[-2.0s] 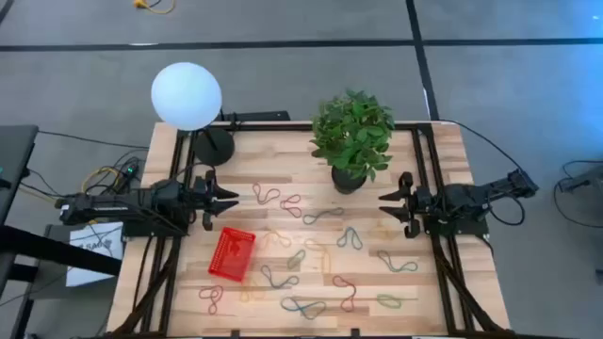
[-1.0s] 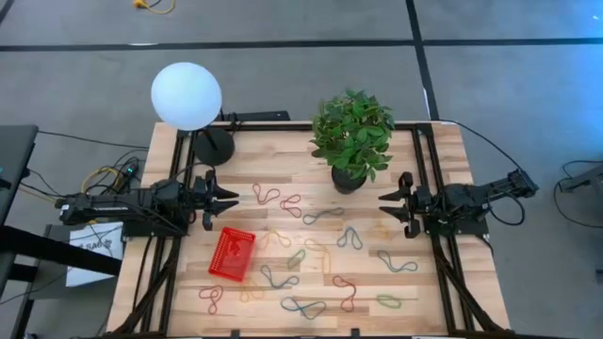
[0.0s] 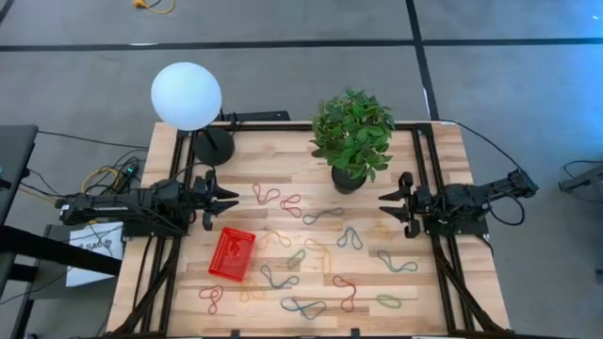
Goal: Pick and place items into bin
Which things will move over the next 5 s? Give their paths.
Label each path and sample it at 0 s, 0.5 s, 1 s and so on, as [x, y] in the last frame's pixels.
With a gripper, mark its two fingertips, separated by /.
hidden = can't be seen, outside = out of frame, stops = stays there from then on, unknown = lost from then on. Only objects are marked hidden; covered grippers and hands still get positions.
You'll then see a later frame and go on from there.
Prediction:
robot's left gripper: [239, 196]/[239, 202] [239, 195]/[239, 202] [239, 197]/[239, 203] [238, 197]/[238, 204] [235, 189]/[236, 195] [225, 164]/[228, 170] [226, 164]/[228, 169] [233, 175]/[235, 180] [233, 179]/[235, 184] stops
robot's right gripper: [379, 207]/[378, 198] [379, 207]/[378, 198] [379, 207]/[378, 198] [384, 202]/[383, 193] [388, 195]/[386, 187] [365, 207]/[364, 199] [351, 213]/[352, 205] [341, 212]/[344, 205] [335, 216]/[337, 209] [325, 216]/[328, 210] [319, 222]/[322, 216]

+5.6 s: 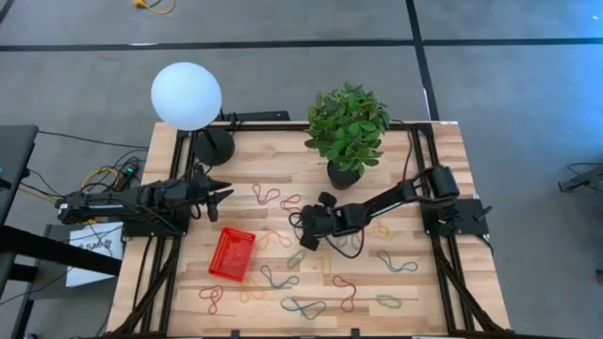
robot's right gripper: [305, 220]/[307, 214] [290, 228]/[290, 227] [280, 227]/[280, 227] [296, 226]/[300, 218] [298, 227]/[302, 218] [294, 226]/[296, 222] [261, 237]/[261, 237] [231, 241]/[231, 241] [228, 245]/[228, 245] [228, 243]/[228, 243] [233, 245]/[233, 239]

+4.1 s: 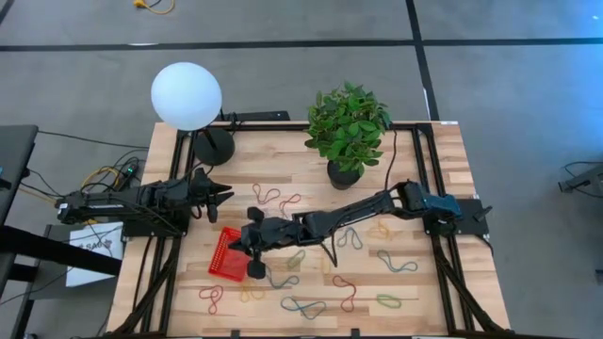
red rubber band: [266, 194] [266, 194] [266, 194] [266, 194] [266, 194] [266, 194] [266, 194] [266, 194] [260, 202] [245, 219] [231, 237]
robot's left gripper: [232, 188]/[234, 193] [232, 188]/[234, 193] [233, 188]/[235, 193] [233, 188]/[235, 192] [237, 186]/[239, 191] [252, 189]/[254, 193] [264, 195]/[266, 199] [265, 196]/[267, 200] [266, 205]/[266, 205] [244, 218]/[244, 218] [226, 244]/[226, 244]
robot's right gripper: [229, 246]/[229, 246] [231, 242]/[231, 241] [234, 247]/[234, 241] [289, 237]/[289, 231] [353, 190]/[358, 185] [357, 202]/[361, 196] [352, 231]/[353, 225] [348, 223]/[350, 216] [345, 208]/[348, 202] stops

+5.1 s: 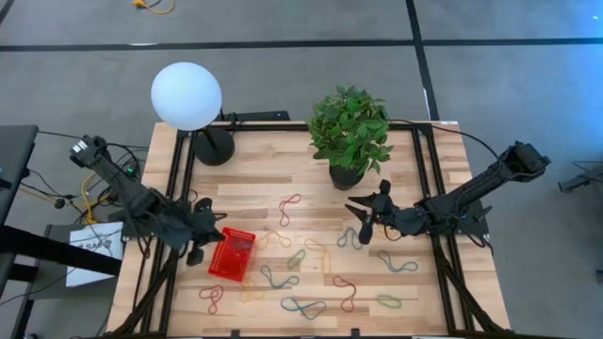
red rubber band: [229, 239] [233, 250] [234, 251] [235, 251] [235, 251] [235, 251] [234, 251] [234, 250] [234, 250] [234, 250] hidden
red rubber band: [211, 299] [211, 299] [211, 299] [211, 299] [211, 299] [211, 299] hidden hidden hidden [224, 247] hidden
robot's left gripper: [226, 239]/[226, 239] [227, 246]/[227, 247] [216, 271]/[215, 276] [208, 289]/[207, 294] [209, 291]/[209, 296] [214, 292]/[214, 297] [210, 293]/[210, 295] [200, 288]/[200, 288] [215, 253]/[215, 253] [225, 235]/[225, 235] [231, 247]/[231, 247]

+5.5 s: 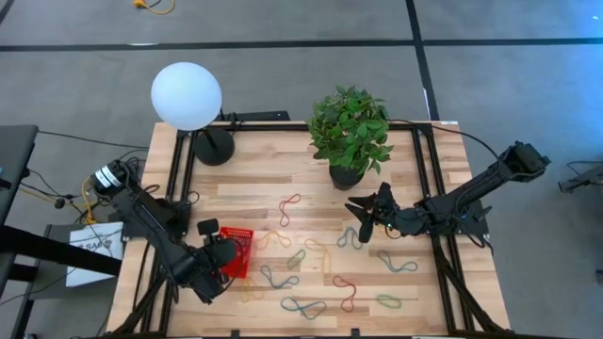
red rubber band: [289, 209] [289, 209] [289, 209] [289, 209] [289, 209] [289, 207] [289, 205] [280, 207] [256, 213] [243, 229] [235, 244]
robot's left gripper: [230, 242]/[232, 248] [229, 219]/[230, 227] [248, 199]/[249, 208] [271, 202]/[272, 210] [287, 201]/[288, 207] [291, 203]/[292, 209] [288, 196]/[290, 202] [287, 199]/[287, 199] [261, 205]/[261, 205] [237, 232]/[237, 232] [237, 247]/[237, 247]
robot's right gripper: [345, 204]/[348, 199] [345, 204]/[348, 199] [345, 204]/[348, 199] [345, 204]/[348, 199] [344, 200]/[347, 194] [343, 187]/[347, 182] [343, 187]/[347, 181] [344, 180]/[348, 174] stops

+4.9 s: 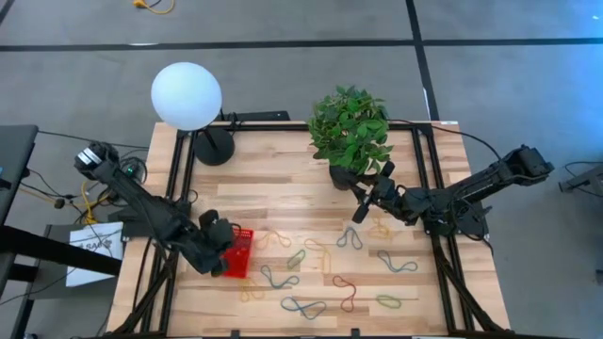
blue rubber band: [350, 238] [350, 238] [350, 238] [350, 238] [350, 238] [350, 238] [350, 238] [350, 238] [350, 238] [341, 239] [334, 240]
robot's right gripper: [344, 179]/[348, 173] [344, 179]/[348, 173] [344, 179]/[348, 173] [342, 184]/[345, 178] [355, 206]/[358, 201] [383, 224]/[387, 220] [382, 227]/[386, 222] [380, 226]/[384, 222] [380, 230]/[384, 225] [358, 234]/[358, 234] [314, 240]/[314, 240]

